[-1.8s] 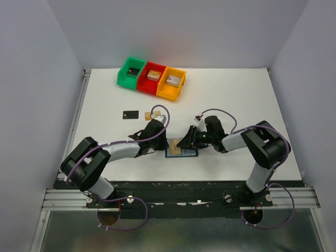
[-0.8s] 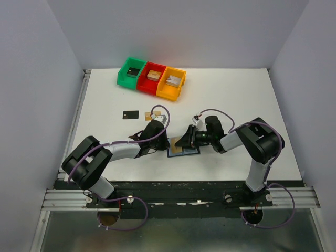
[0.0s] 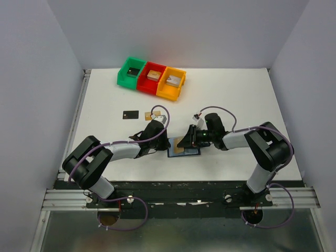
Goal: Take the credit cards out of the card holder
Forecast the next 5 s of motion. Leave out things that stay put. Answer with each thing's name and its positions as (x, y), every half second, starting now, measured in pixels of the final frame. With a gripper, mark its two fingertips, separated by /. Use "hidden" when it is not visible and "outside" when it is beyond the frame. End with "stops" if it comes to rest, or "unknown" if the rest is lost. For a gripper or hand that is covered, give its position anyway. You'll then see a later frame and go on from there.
gold credit card: (179, 145) (180, 145) (182, 144) (182, 144) (183, 144) (185, 143) (191, 141) (186, 143) (183, 154) (181, 157) (181, 156)
robot's left gripper: (170, 145)/(170, 145) (170, 145)/(170, 145) (170, 145)/(170, 145) (170, 146)/(170, 146) (170, 146)/(170, 146) (170, 146)/(170, 146) (168, 147)/(169, 147) (164, 125)/(175, 127) (172, 135)/(173, 143) (175, 145)/(175, 150) (177, 151)/(177, 151)
robot's right gripper: (177, 146)/(180, 147) (179, 145)/(181, 146) (181, 143)/(183, 144) (183, 144)/(184, 145) (184, 145)/(184, 145) (187, 143)/(187, 143) (193, 142)/(193, 142) (193, 139)/(193, 139) (186, 155)/(186, 155) stops

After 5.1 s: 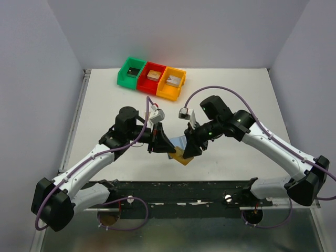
gold credit card: (181, 156) (165, 137) (156, 126) (155, 124) (155, 124) (155, 125) (154, 125) (154, 125) (154, 125) (154, 125) hidden
robot's left gripper: (177, 150)/(177, 150) (156, 126)/(156, 126) (151, 125)/(151, 125) (149, 121)/(149, 121) (149, 121)/(149, 121) (147, 125)/(150, 123) (140, 123)/(145, 119) (139, 126)/(154, 121) (133, 132)/(147, 124) (145, 136)/(157, 132) (173, 138)/(183, 139)
robot's right gripper: (183, 157)/(186, 151) (193, 137)/(201, 131) (191, 139)/(199, 135) (191, 140)/(199, 136) (191, 140)/(198, 136) (191, 140)/(199, 136) (194, 138)/(203, 134) (200, 143)/(211, 144) (199, 142)/(209, 144) (201, 141)/(201, 141) (201, 142)/(201, 142)

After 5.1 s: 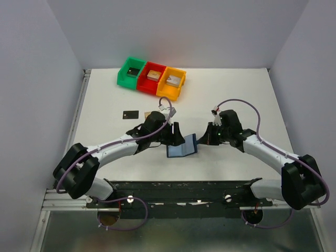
robot's left gripper: (176, 139)/(185, 141) (183, 141)/(192, 143) (184, 144)/(193, 146) (182, 143)/(191, 145) (180, 139)/(190, 142) (180, 140)/(190, 143) (178, 139)/(188, 142) (175, 139)/(188, 142) (174, 138)/(186, 140) (180, 140)/(191, 143) (180, 140)/(191, 143)

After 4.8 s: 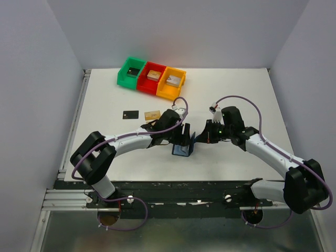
robot's left gripper: (180, 140)/(191, 143) (180, 138)/(191, 141) (179, 138)/(191, 141) (174, 139)/(185, 142) (171, 141)/(182, 143) (182, 142)/(192, 145) (193, 140)/(202, 144) (167, 136)/(177, 137) (166, 143)/(169, 142) stops
robot's right gripper: (197, 140)/(197, 140) (198, 140)/(198, 140) (201, 142)/(201, 142) (202, 144)/(202, 144) (203, 148)/(203, 148) (203, 148)/(204, 148) (204, 143)/(211, 143) (194, 142)/(196, 142) (177, 145)/(179, 144) (183, 149)/(186, 149) (181, 147)/(185, 148)

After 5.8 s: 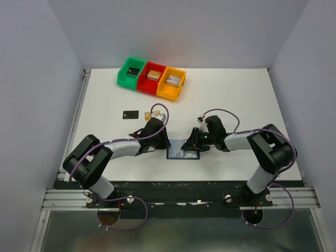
silver credit card: (177, 149) (178, 149) (178, 150) (179, 150) (180, 150) (180, 150) (180, 150) (181, 150) (182, 150) (183, 150) (185, 149)

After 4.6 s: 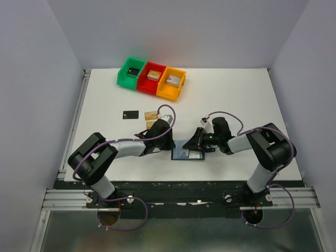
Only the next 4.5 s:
silver credit card: (183, 150) (185, 149) (188, 148) (190, 148) (193, 146) (199, 139) (198, 139) (190, 150) (187, 155) (186, 156)
robot's left gripper: (175, 146)/(175, 146) (175, 146)/(175, 146) (175, 146)/(175, 146) (175, 146)/(175, 146) (174, 146)/(174, 146) (173, 146)/(174, 146) (174, 129)/(184, 132) (175, 135)/(177, 143) (177, 145)/(178, 151) (180, 149)/(180, 153)
robot's right gripper: (183, 147)/(185, 148) (186, 146)/(187, 147) (188, 145)/(189, 146) (190, 145)/(191, 145) (193, 145)/(193, 145) (200, 142)/(200, 142) (201, 135)/(201, 135) (185, 151)/(185, 151) (185, 154)/(185, 154) (185, 156)/(185, 156)

